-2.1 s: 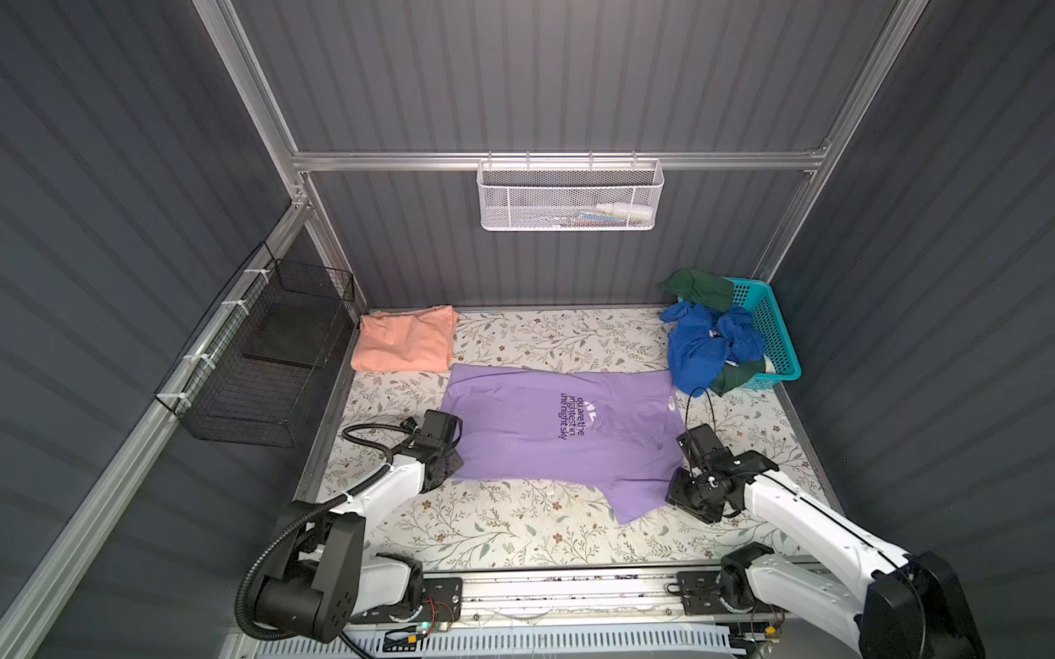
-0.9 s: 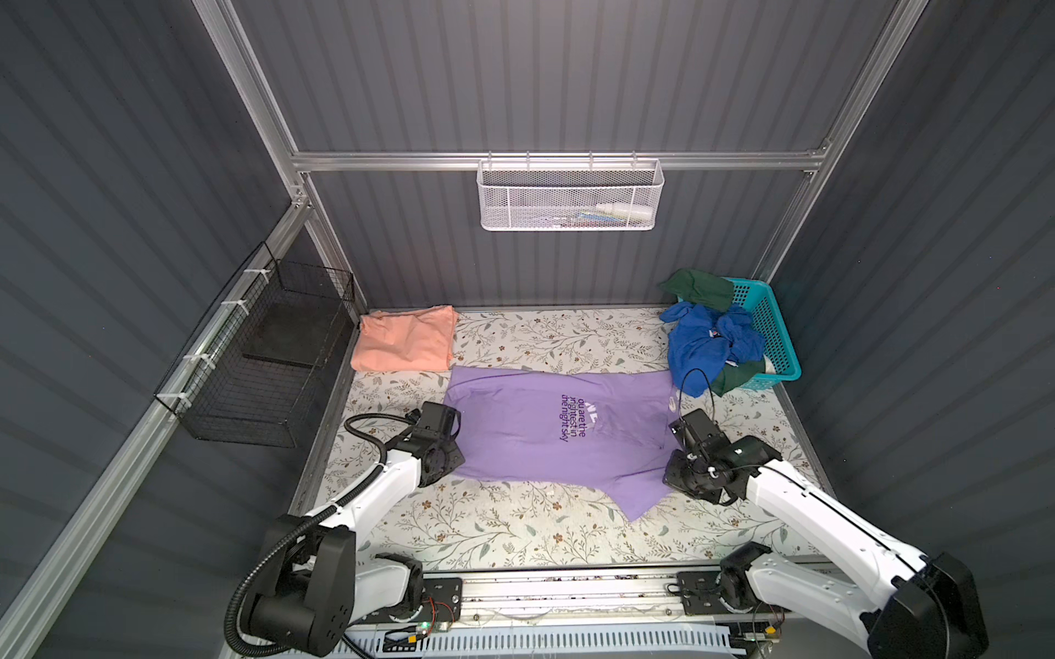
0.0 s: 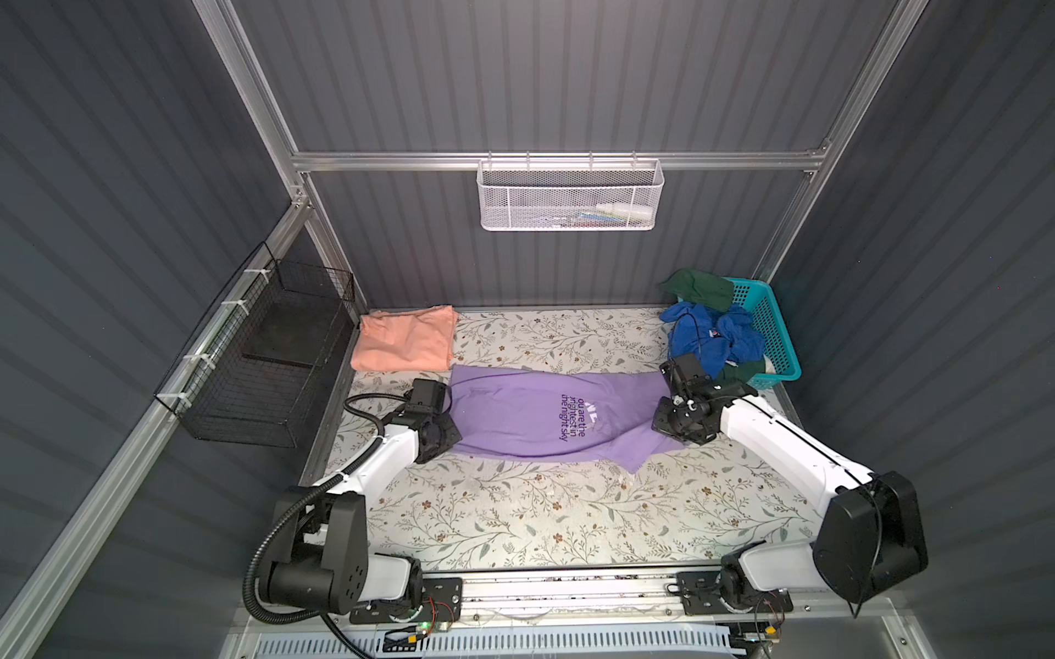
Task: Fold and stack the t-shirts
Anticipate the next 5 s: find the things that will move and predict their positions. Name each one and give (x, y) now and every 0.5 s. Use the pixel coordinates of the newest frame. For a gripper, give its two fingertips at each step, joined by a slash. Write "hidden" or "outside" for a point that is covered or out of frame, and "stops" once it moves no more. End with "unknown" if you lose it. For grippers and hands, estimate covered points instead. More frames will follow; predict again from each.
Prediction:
robot's left gripper: (443, 442)/(444, 441) (442, 441)/(443, 441) (442, 441)/(443, 440) (433, 431)/(452, 421) (418, 428)/(455, 409) (430, 426)/(463, 409) (431, 433)/(464, 416) (431, 434)/(464, 417) (430, 438)/(463, 420) (430, 424)/(468, 408) (445, 428)/(481, 416)
robot's right gripper: (666, 429)/(667, 429) (665, 418)/(666, 418) (664, 412)/(664, 412) (658, 413)/(668, 416) (651, 419)/(675, 428) (615, 448)/(635, 453) (619, 430)/(620, 430) (615, 410)/(616, 410) (608, 401)/(625, 397) (631, 390)/(665, 390) (629, 423)/(653, 427)

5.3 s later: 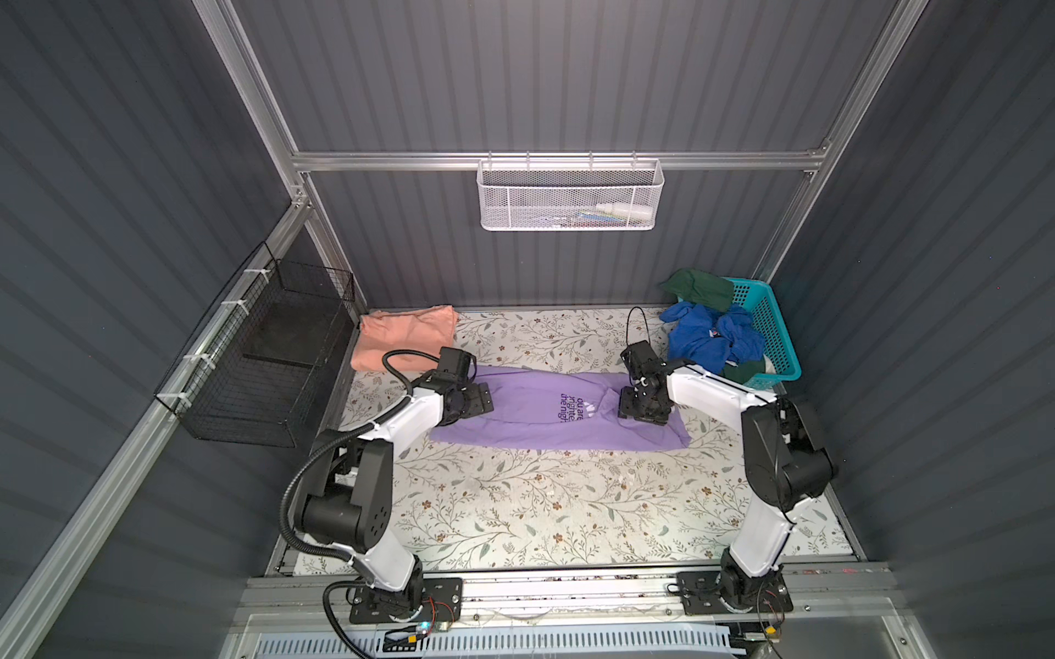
robot's left gripper: (451, 412)/(487, 402) (463, 413)/(488, 409) (493, 420)/(509, 420) (528, 437)/(543, 440) (583, 455)/(595, 462) (573, 457)/(603, 476) (556, 437)/(595, 458) (523, 378)/(561, 381) (533, 374)/(563, 378) (511, 385)/(544, 389) (480, 420)/(519, 421)
robot's right gripper: (622, 414)/(647, 418) (615, 403)/(631, 406) (590, 381)/(599, 382) (564, 387)/(574, 387) (563, 391)/(572, 391) (557, 382)/(583, 384) (581, 348)/(613, 354) (607, 382)/(640, 393) (607, 392)/(626, 398) (601, 356)/(612, 357) (610, 370)/(639, 376)

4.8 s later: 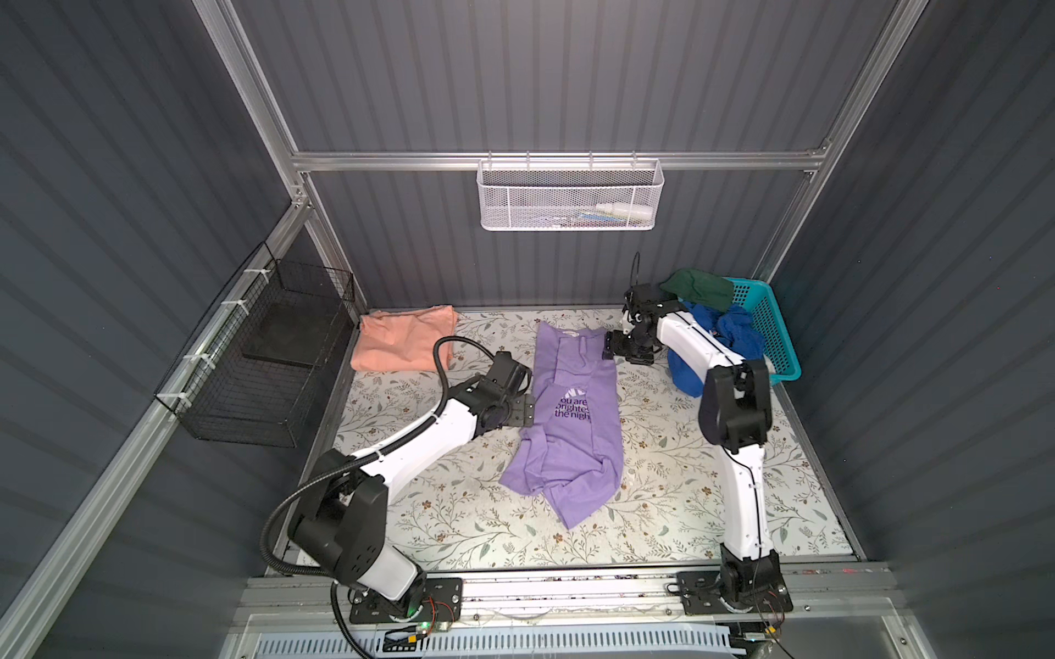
purple t-shirt: (570, 423) (570, 423) (570, 423) (570, 423) (570, 432) (577, 445) (576, 445) (576, 445) (578, 442) (580, 437) (580, 424)
robot's left gripper: (489, 407)/(527, 410) (488, 459)/(523, 463) (491, 474)/(523, 477) (520, 472)/(521, 473) (517, 507)/(518, 507) (513, 526)/(535, 528) (504, 529)/(531, 531) (521, 532)/(535, 533) (541, 529)/(543, 530) (553, 515)/(554, 515) (552, 482)/(553, 482)
robot's right gripper: (601, 357)/(627, 362) (597, 458)/(624, 461) (579, 510)/(606, 507) (587, 510)/(599, 510) (605, 509)/(606, 509) (624, 529)/(646, 527) (621, 541)/(644, 543) (613, 547)/(621, 548) (621, 541)/(622, 541) (622, 530)/(622, 530) (627, 499)/(628, 499)

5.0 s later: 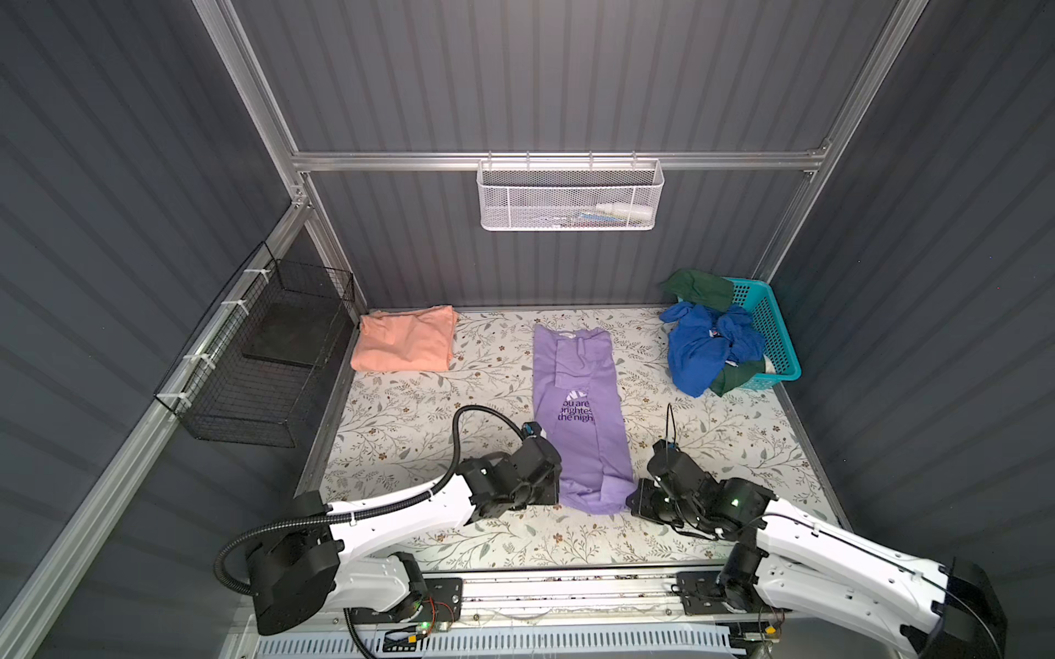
purple t-shirt: (580, 425) (578, 412) (576, 403) (575, 398) (574, 395) stops
robot's left gripper: (552, 485)/(554, 485) (547, 440)/(548, 440) (538, 417)/(539, 416) (540, 405)/(542, 405) (538, 399)/(539, 399) (513, 381)/(547, 376) (496, 421)/(526, 417) (505, 442)/(526, 436) (515, 441)/(526, 437) (519, 435)/(521, 434) (524, 431)/(526, 431)
robot's right gripper: (628, 501)/(629, 502) (612, 456)/(612, 457) (608, 418)/(609, 418) (609, 408)/(610, 408) (607, 400)/(608, 400) (607, 390)/(625, 401) (616, 438)/(637, 451) (608, 454)/(623, 467) (604, 448)/(612, 456) (610, 449)/(610, 449) (613, 442)/(614, 443)

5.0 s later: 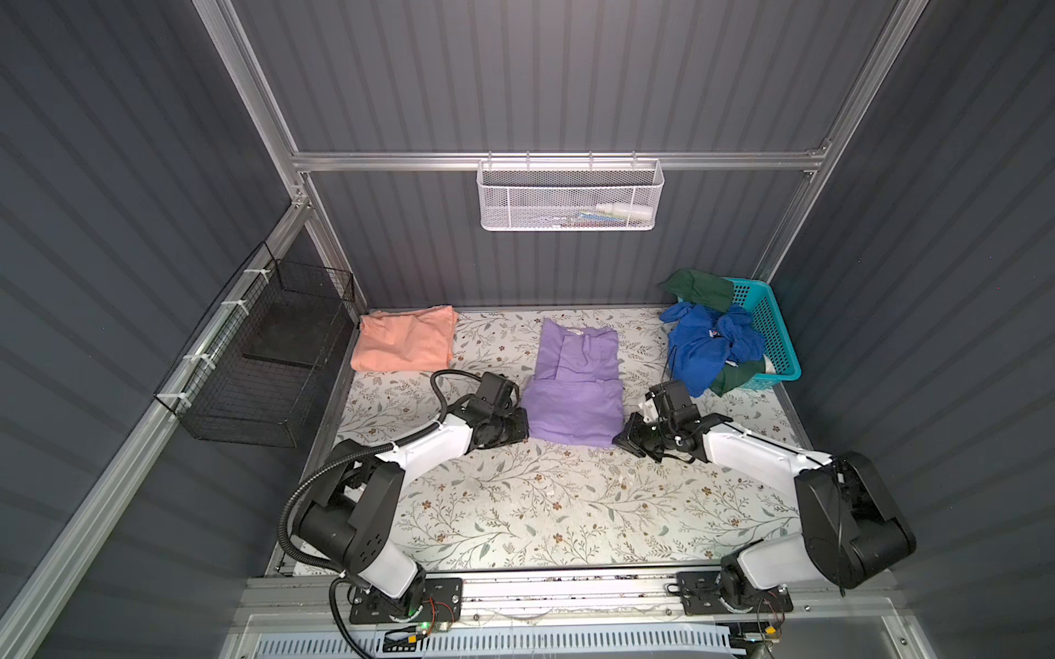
purple t-shirt: (575, 389) (575, 391) (573, 406) (571, 421) (572, 423) (573, 426) (572, 419) (571, 410) (570, 409) (573, 409) (583, 407)
robot's left gripper: (525, 431)/(526, 430) (522, 425)/(523, 425) (519, 433)/(521, 433) (512, 447)/(514, 447) (516, 444)/(518, 444) (525, 420)/(526, 420) (528, 392)/(530, 392) (500, 367)/(536, 364) (497, 392)/(528, 389) (519, 418)/(544, 414) (545, 415)/(550, 415)
robot's right gripper: (614, 442)/(614, 442) (619, 433)/(620, 434) (622, 440)/(623, 440) (624, 456)/(625, 456) (626, 451)/(626, 452) (626, 425)/(627, 425) (618, 394)/(618, 394) (610, 371)/(634, 384) (610, 394)/(634, 408) (617, 412)/(645, 431) (621, 419)/(649, 436)

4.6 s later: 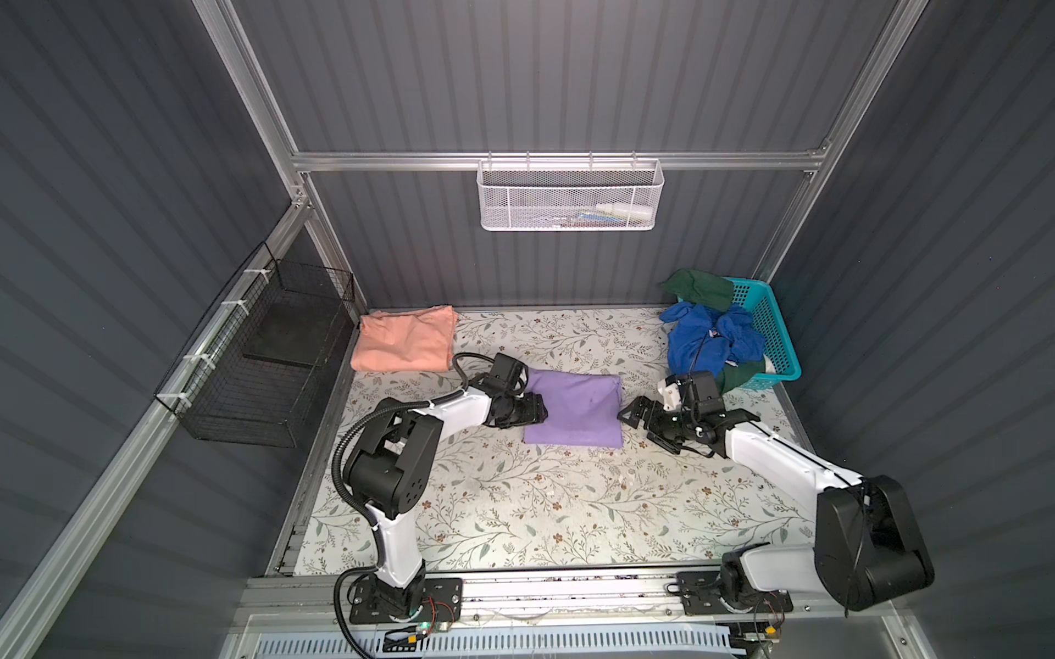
purple t-shirt: (574, 409) (585, 407) (583, 401) (563, 386) (541, 369) (504, 349) (461, 329) (440, 319) (431, 316) (423, 320) (417, 327)
robot's left gripper: (524, 418)/(548, 415) (547, 414)/(549, 413) (544, 402)/(546, 402) (523, 374)/(525, 374) (510, 347)/(512, 347) (477, 329)/(479, 330) (441, 297)/(443, 297) (428, 291)/(430, 292) (413, 284)/(415, 285) (397, 291)/(399, 292) (382, 316)/(384, 316)

